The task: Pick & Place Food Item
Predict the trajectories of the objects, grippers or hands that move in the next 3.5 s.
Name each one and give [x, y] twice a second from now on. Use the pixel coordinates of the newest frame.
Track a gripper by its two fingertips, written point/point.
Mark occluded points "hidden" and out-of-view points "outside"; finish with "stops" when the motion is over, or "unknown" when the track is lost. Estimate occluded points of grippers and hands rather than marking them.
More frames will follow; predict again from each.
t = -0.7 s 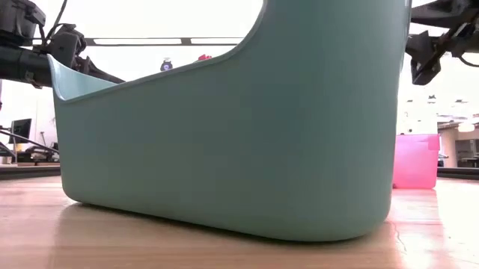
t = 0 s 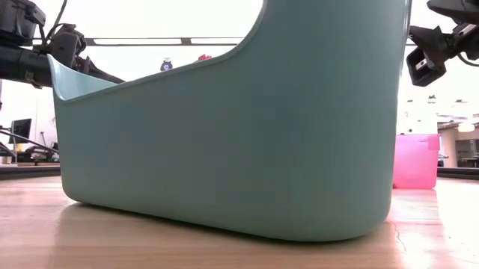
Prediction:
robot's right gripper: [427, 10]/[406, 30] [436, 5]/[412, 26] stops

